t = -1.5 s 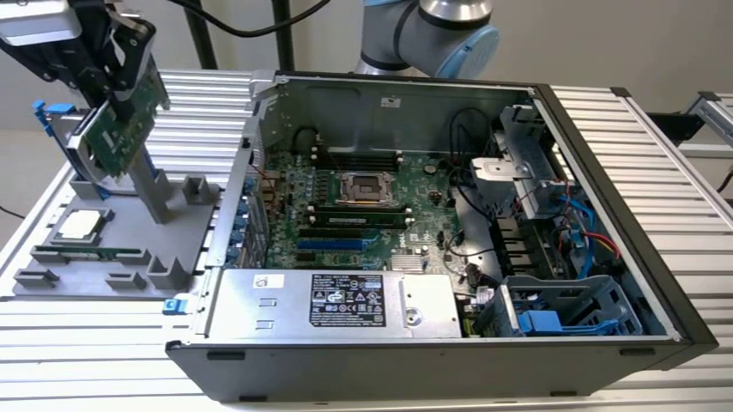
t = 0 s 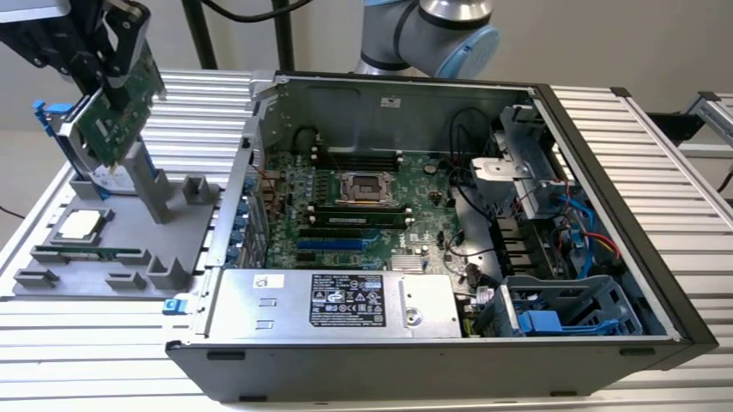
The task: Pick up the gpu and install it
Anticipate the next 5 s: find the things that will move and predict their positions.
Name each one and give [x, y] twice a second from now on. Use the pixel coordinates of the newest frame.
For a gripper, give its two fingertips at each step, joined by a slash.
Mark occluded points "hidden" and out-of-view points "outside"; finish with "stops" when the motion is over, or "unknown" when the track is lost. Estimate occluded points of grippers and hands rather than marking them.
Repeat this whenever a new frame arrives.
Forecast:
green graphics card: [110, 109] [108, 107] [107, 105] [107, 105] [107, 105] [112, 105] [118, 105] [124, 105] [129, 106] [135, 106] [142, 106]
gripper: [110, 105]/[110, 105] [108, 101]/[108, 101] [107, 100]/[107, 100] [107, 100]/[107, 100] [107, 100]/[107, 100] [112, 100]/[112, 100] [117, 100]/[117, 100] [123, 100]/[123, 100] [129, 100]/[129, 100] [135, 101]/[135, 101] [142, 101]/[142, 101]

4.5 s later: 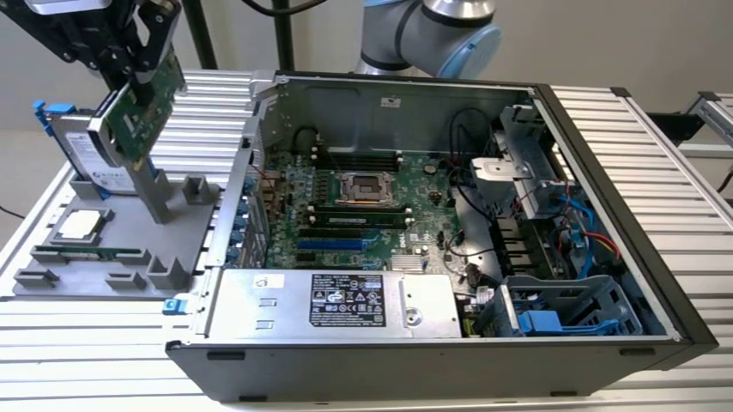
green graphics card: [135, 106] [142, 106] [149, 106] [156, 106] [157, 106] [158, 107] [161, 108] [167, 108] [172, 108] [178, 108] [185, 108]
gripper: [135, 101]/[135, 101] [142, 101]/[142, 101] [149, 101]/[149, 101] [155, 101]/[155, 101] [157, 101]/[157, 101] [157, 101]/[157, 101] [160, 101]/[160, 101] [165, 101]/[165, 101] [171, 102]/[171, 102] [178, 102]/[178, 102] [185, 102]/[185, 102]

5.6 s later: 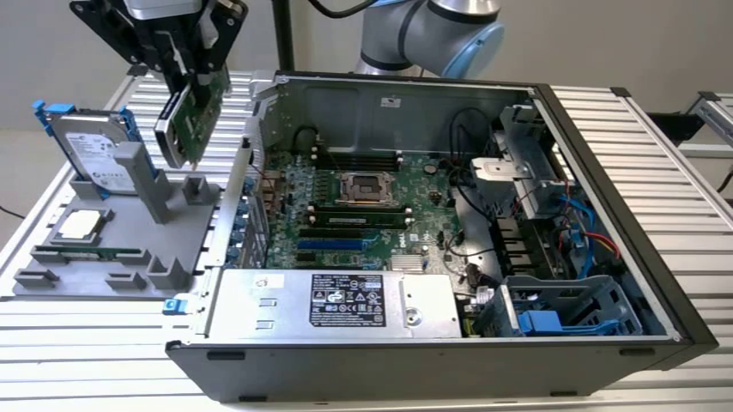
green graphics card: [192, 109] [197, 109] [203, 109] [208, 109] [213, 109] [220, 109] [227, 109] [232, 109] [238, 109] [243, 109] [248, 109]
gripper: [192, 102]/[192, 102] [197, 102]/[197, 102] [202, 102]/[202, 102] [208, 103]/[208, 103] [214, 103]/[214, 103] [221, 103]/[221, 103] [227, 103]/[227, 103] [232, 103]/[232, 103] [239, 104]/[239, 104] [245, 104]/[245, 104] [250, 104]/[250, 104]

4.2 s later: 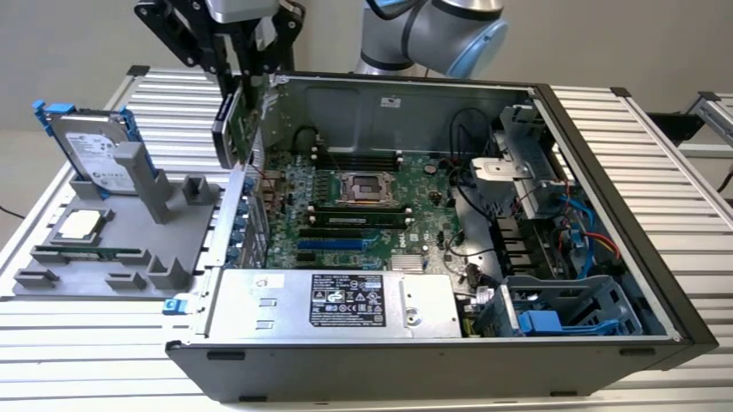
green graphics card: [240, 109] [245, 109] [250, 109] [255, 110] [261, 110] [267, 110] [273, 110] [278, 110] [285, 110] [292, 110] [299, 111]
gripper: [241, 104]/[241, 104] [247, 104]/[247, 104] [252, 104]/[252, 104] [258, 104]/[258, 104] [263, 104]/[263, 104] [269, 105]/[269, 105] [275, 105]/[275, 105] [282, 105]/[282, 105] [289, 105]/[289, 105] [296, 105]/[296, 105] [302, 105]/[302, 105]

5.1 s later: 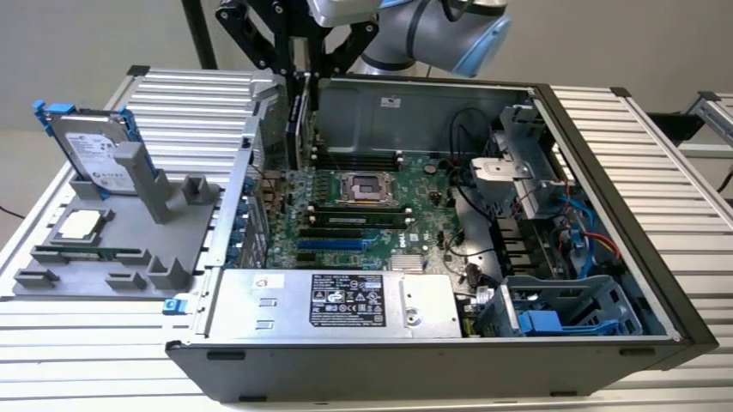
green graphics card: [300, 111] [307, 111] [314, 111] [321, 111] [327, 112] [333, 112] [340, 112] [346, 112] [353, 112] stops
gripper: [304, 105]/[304, 105] [310, 106]/[310, 106] [317, 106]/[317, 106] [323, 106]/[323, 106] [329, 106]/[329, 106] [335, 106]/[335, 106] [340, 107]/[340, 107] [345, 107]/[345, 107] [350, 107]/[350, 107] stops

